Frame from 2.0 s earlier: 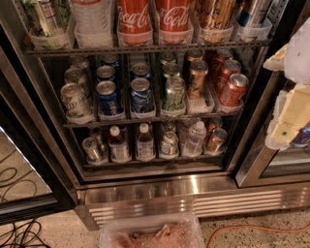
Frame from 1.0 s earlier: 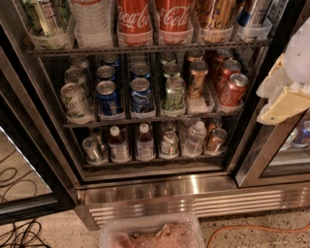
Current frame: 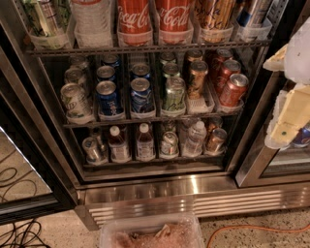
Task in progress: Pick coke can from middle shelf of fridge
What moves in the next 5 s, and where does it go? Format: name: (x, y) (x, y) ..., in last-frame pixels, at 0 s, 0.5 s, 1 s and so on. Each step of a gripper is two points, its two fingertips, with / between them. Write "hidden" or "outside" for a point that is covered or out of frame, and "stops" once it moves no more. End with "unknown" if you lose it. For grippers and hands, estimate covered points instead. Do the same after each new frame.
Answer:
robot gripper with yellow fingers: (264, 66)/(269, 145) (264, 67)/(270, 146) (263, 67)/(271, 146) (256, 75)/(269, 150) (248, 83)/(266, 154) (244, 83)/(262, 153) (239, 82)/(258, 152) (233, 89)/(253, 158) (226, 95)/(249, 165) (218, 104)/(244, 175) (206, 119)/(239, 192)

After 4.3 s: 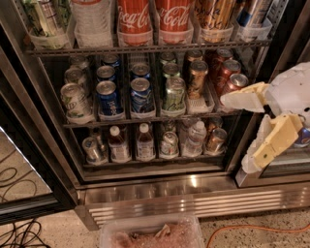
robot gripper with yellow fingers: (221, 99)/(246, 170) (210, 114)/(241, 187) (198, 129)/(235, 204) (192, 139)/(225, 218) (196, 148)/(206, 231) (200, 157)/(187, 241) (204, 159)/(171, 241) (210, 165)/(159, 241) (215, 166)/(157, 234) (219, 158)/(156, 218) (226, 142)/(159, 188)

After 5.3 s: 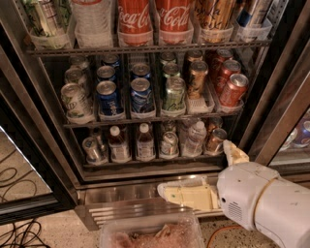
robot gripper with yellow fingers: (226, 142)/(159, 188) (228, 128)/(162, 170) (231, 122)/(164, 162) (239, 133)/(170, 165) (259, 166)/(183, 177) (261, 160)/(185, 167) (264, 155)/(186, 156) (264, 139)/(188, 136) (271, 137)/(194, 132) (271, 136)/(194, 130) (273, 132)/(195, 124)

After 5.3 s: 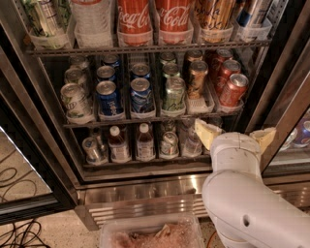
robot gripper with yellow fingers: (275, 129)/(196, 121) (270, 122)/(192, 114) (255, 101)/(180, 94) (254, 97)/(179, 91) (259, 97)/(184, 91) (264, 96)/(188, 90) (263, 93)/(188, 89) (275, 90)/(201, 87) (270, 88)/(212, 86) (255, 87)/(224, 87) (248, 90)/(225, 89)

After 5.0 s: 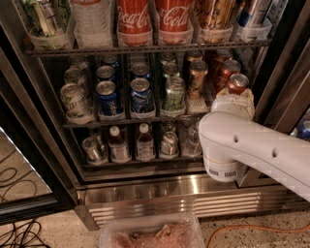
red Coca-Cola can: (233, 91) (234, 91) (234, 91) (234, 91) (234, 91) (234, 91) (234, 91) (234, 91) (234, 86) (235, 81) (239, 80)
robot gripper with yellow fingers: (248, 90)/(225, 89) (251, 87)/(217, 86) (254, 84)/(209, 83) (254, 84)/(206, 84) (254, 84)/(204, 85) (254, 85)/(211, 85) (251, 87)/(220, 86) (251, 86)/(220, 85) (253, 80)/(221, 80) (256, 73)/(223, 74) (261, 72)/(225, 73)

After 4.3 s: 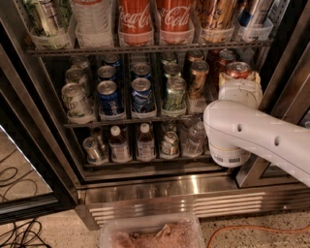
red Coca-Cola can: (233, 81) (238, 81) (242, 80) (252, 90) (273, 120) (275, 118) (279, 113) (276, 117) (268, 118) (258, 118) (248, 117)
robot gripper with yellow fingers: (255, 73)/(222, 74) (259, 72)/(225, 74) (264, 71)/(227, 73) (276, 80)/(236, 81) (304, 107)/(255, 107) (306, 104)/(257, 104) (308, 99)/(262, 99) (306, 103)/(258, 104) (296, 102)/(251, 106) (282, 100)/(241, 107) (271, 98)/(231, 108)

